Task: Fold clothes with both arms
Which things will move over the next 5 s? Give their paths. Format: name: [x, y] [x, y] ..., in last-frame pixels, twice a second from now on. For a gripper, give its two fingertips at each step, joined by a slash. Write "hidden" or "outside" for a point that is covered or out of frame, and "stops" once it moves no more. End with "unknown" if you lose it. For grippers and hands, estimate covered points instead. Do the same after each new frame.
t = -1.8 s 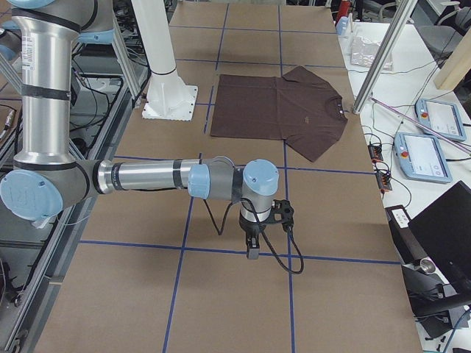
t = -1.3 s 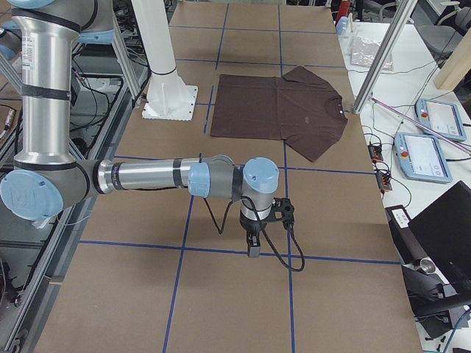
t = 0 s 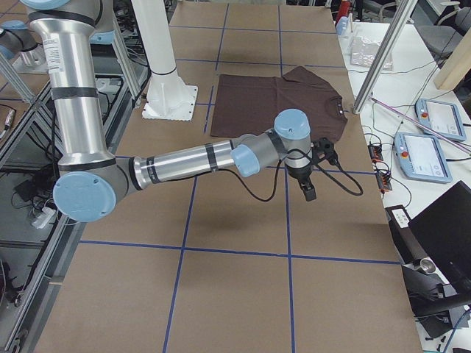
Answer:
robot's right gripper: [299, 176]/[310, 197] [316, 138]/[321, 155] [322, 142]/[324, 154] [314, 148]/[316, 158] [312, 153]/[313, 162] [312, 155]/[313, 163] [313, 158]/[313, 158] [316, 141]/[316, 141] [308, 126]/[308, 126] [307, 123]/[307, 123] [309, 121]/[309, 121]

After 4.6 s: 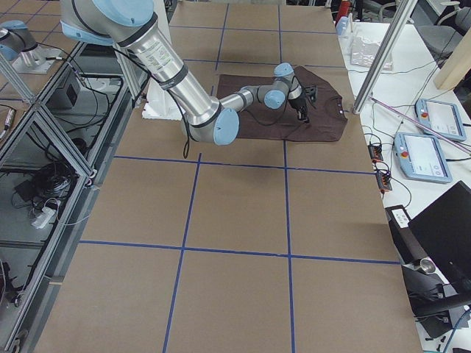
robot's left gripper: outside outside outside outside [296, 9]/[291, 14] [304, 35]/[303, 38] [305, 54]/[306, 57] [302, 62]/[303, 66] [301, 67]/[302, 70] stops
robot's right gripper: [307, 122]/[307, 122] [309, 120]/[309, 120] [310, 118]/[310, 119] [321, 105]/[321, 115] [332, 114]/[338, 130] [329, 128]/[336, 145] [328, 131]/[334, 148] stops

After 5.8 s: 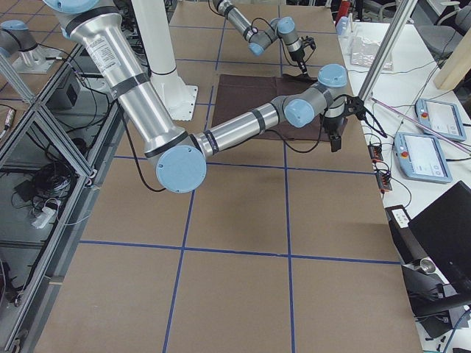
robot's left gripper: [306, 79]/[306, 79] [305, 80]/[306, 83] [296, 69]/[296, 76] [271, 60]/[269, 65] [239, 65]/[239, 69] [225, 72]/[226, 75] [223, 73]/[223, 76] stops
robot's right gripper: [327, 133]/[334, 151] [327, 133]/[333, 151] [314, 118]/[316, 135] [267, 106]/[265, 123] [228, 104]/[223, 119] [223, 101]/[218, 117] stops

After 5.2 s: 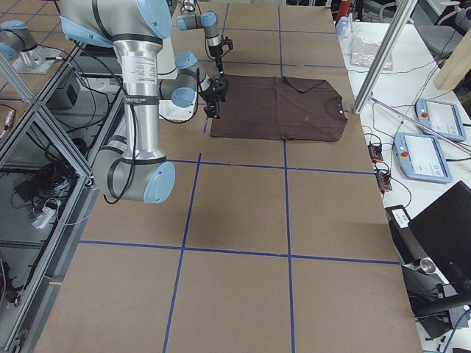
robot's left gripper: [222, 75]/[222, 78] [222, 76]/[222, 78] [222, 77]/[222, 77] [222, 78]/[222, 78] [224, 77]/[224, 77] [226, 77]/[226, 77] [227, 76]/[227, 77] [227, 76]/[227, 76] [227, 76]/[227, 76] [227, 75]/[227, 75] [219, 56]/[219, 56]
robot's right gripper: [224, 103]/[219, 118] [224, 103]/[219, 118] [224, 103]/[219, 119] [225, 113]/[220, 126] [221, 122]/[217, 131] [217, 126]/[214, 134] [215, 129]/[212, 136] [215, 130]/[212, 137] [214, 133]/[213, 135] [214, 131]/[214, 131] [206, 108]/[206, 108]

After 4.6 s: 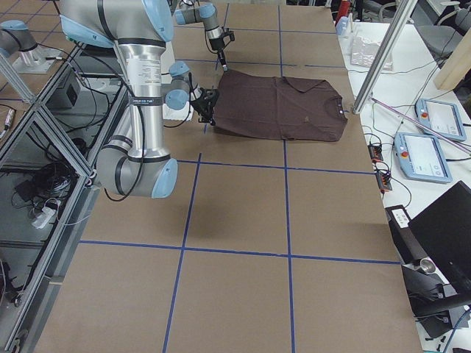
dark brown T-shirt: [277, 107] [270, 106] [263, 104] [263, 105] [270, 108] [273, 110] stops
robot's left gripper: [226, 73]/[226, 73] [215, 48]/[215, 48] [213, 42]/[213, 42] [247, 48]/[247, 48] [278, 55]/[278, 55] [292, 70]/[292, 70] [296, 78]/[296, 78] [296, 79]/[296, 79] [294, 74]/[294, 78] [276, 63]/[274, 69] [258, 71]/[258, 74]
robot's right gripper: [214, 126]/[214, 126] [201, 100]/[201, 101] [204, 88]/[204, 88] [236, 93]/[236, 93] [269, 109]/[269, 109] [289, 129]/[289, 129] [292, 140]/[292, 140] [293, 142]/[293, 142] [295, 136]/[294, 141] [296, 127]/[296, 140] [294, 125]/[295, 140]

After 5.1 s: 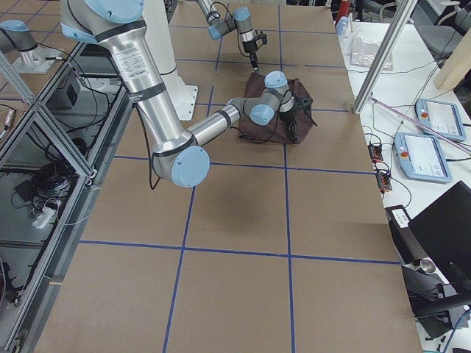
dark brown T-shirt: [274, 110] [274, 110] [275, 110] [275, 110] [279, 107] [288, 101] [298, 94] stops
robot's left gripper: [257, 72]/[257, 75] [255, 73]/[255, 75] [253, 75]/[252, 77] [251, 78]/[251, 78] [260, 72]/[260, 72] [299, 63]/[299, 63] [322, 64]/[322, 65] [318, 56]/[317, 62] [315, 53]/[314, 61] stops
robot's right gripper: [294, 125]/[295, 140] [294, 126]/[295, 140] [294, 127]/[295, 142] [295, 128]/[295, 142] [295, 128]/[295, 142] [296, 128]/[296, 142] [296, 126]/[296, 140] [299, 110]/[297, 123] [293, 107]/[291, 113] [289, 111]/[287, 117] [287, 114]/[286, 120]

